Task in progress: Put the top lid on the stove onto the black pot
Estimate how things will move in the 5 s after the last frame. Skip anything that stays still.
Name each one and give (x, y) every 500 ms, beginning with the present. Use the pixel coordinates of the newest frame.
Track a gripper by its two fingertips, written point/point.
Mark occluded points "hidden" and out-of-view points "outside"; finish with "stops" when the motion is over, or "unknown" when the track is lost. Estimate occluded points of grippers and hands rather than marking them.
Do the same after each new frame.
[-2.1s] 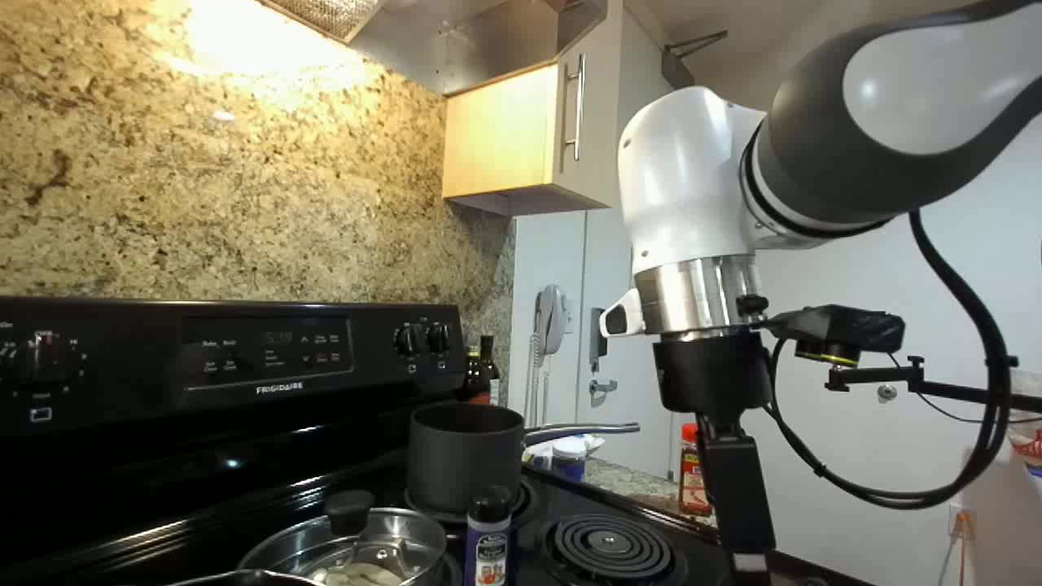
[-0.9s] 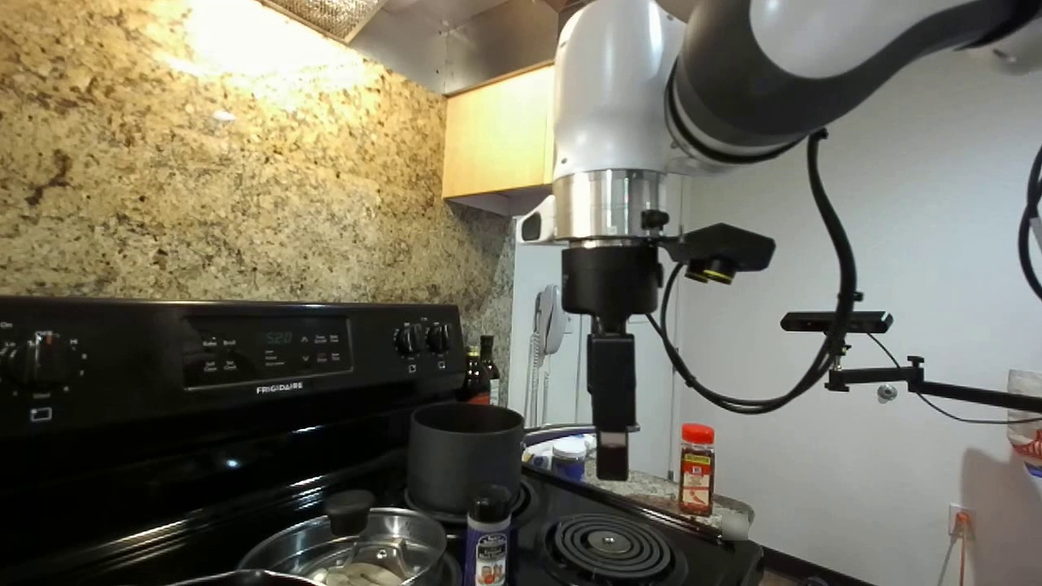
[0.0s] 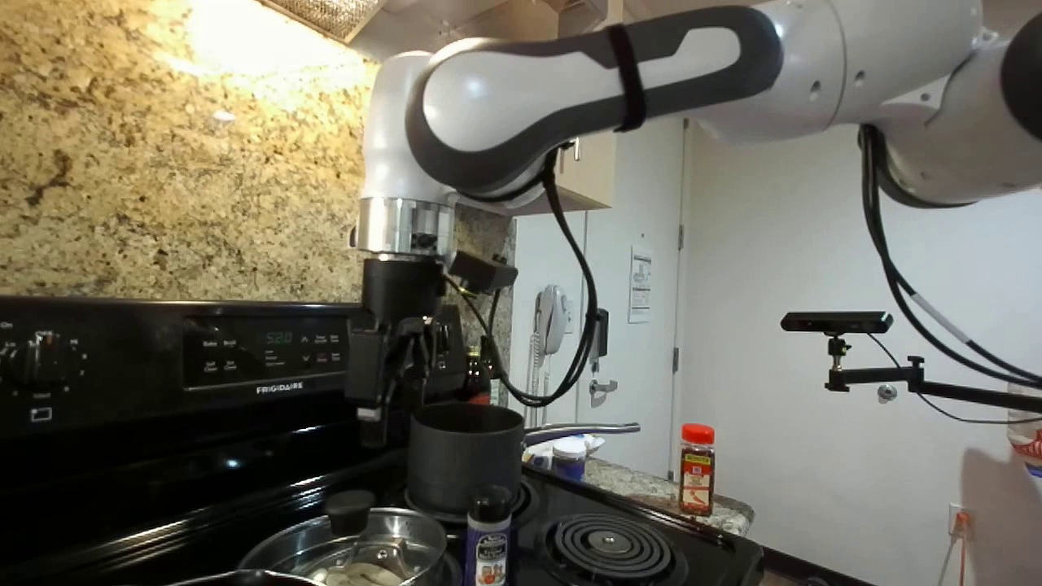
black two-finger gripper: (371, 446)/(427, 428) (327, 476)/(396, 451) (327, 480)/(396, 454) (319, 477)/(387, 451) (325, 496)/(387, 465) (338, 523)/(392, 486) (345, 555)/(393, 509) (345, 564)/(392, 516) (343, 556)/(389, 511) (336, 551)/(384, 507) (325, 550)/(375, 507)

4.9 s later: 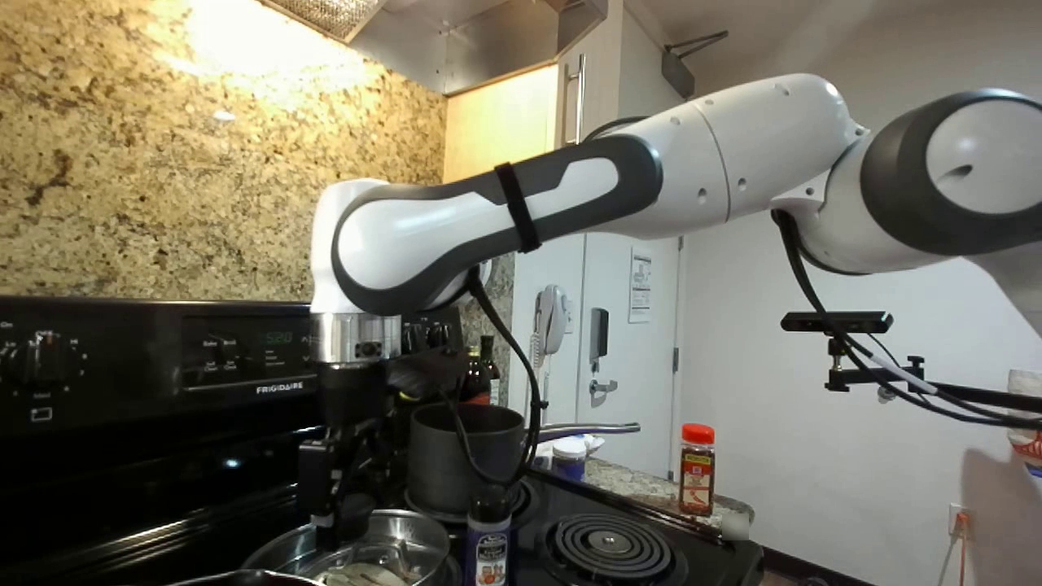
glass lid with steel rim and black knob: (345, 553) (346, 550) (348, 543) (343, 533) (334, 520) (324, 507) (307, 537) (274, 560) (231, 572) (188, 584) (181, 584)
black two-finger gripper: (324, 549)/(376, 505) (331, 545)/(368, 511) (338, 531)/(360, 509) (338, 514)/(355, 497) (335, 493)/(353, 478) (331, 473)/(350, 460) (310, 523)/(333, 499) (262, 558)/(295, 535) (199, 571)/(246, 558) (136, 583)/(197, 581) (136, 584)/(192, 584)

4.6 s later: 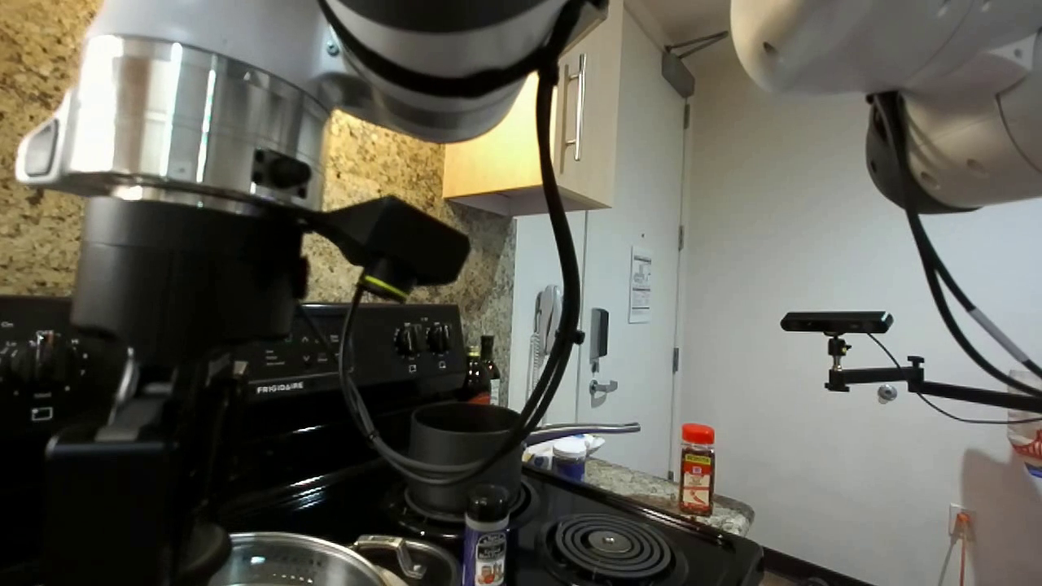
black two-finger gripper: (124, 584)/(187, 584) (139, 584)/(193, 584) (150, 584)/(198, 584) (143, 584)/(191, 584) (139, 584)/(188, 584) (154, 584)/(201, 584) (153, 584)/(200, 584) (135, 584)/(182, 584) (141, 584)/(186, 584) stops

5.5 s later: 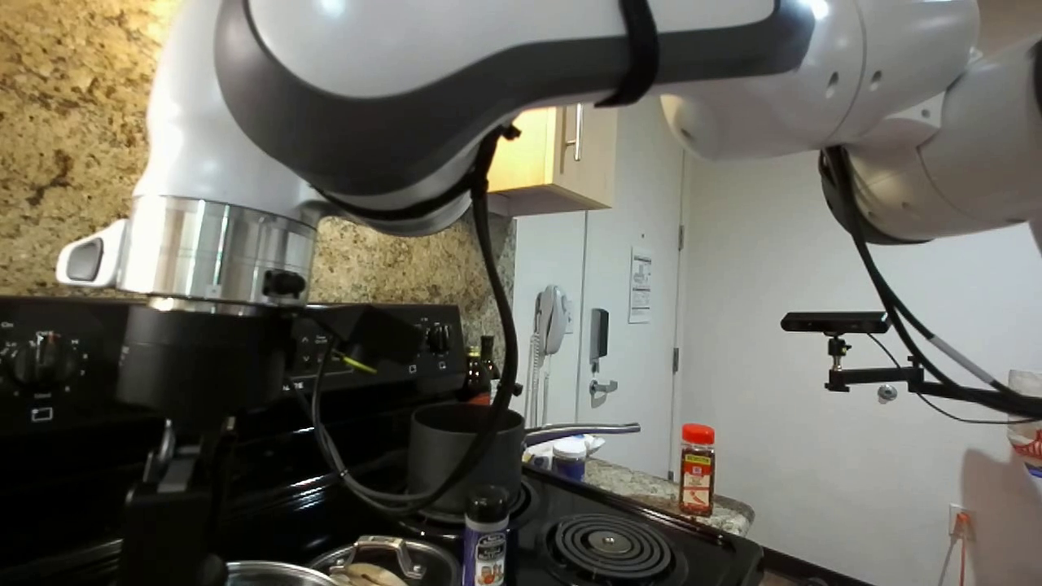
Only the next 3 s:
black two-finger gripper: (148, 584)/(190, 584) (139, 584)/(211, 584) (130, 584)/(200, 562) (167, 495)/(221, 469) (307, 424)/(336, 412) (468, 384)/(479, 377) (578, 368)/(576, 361)

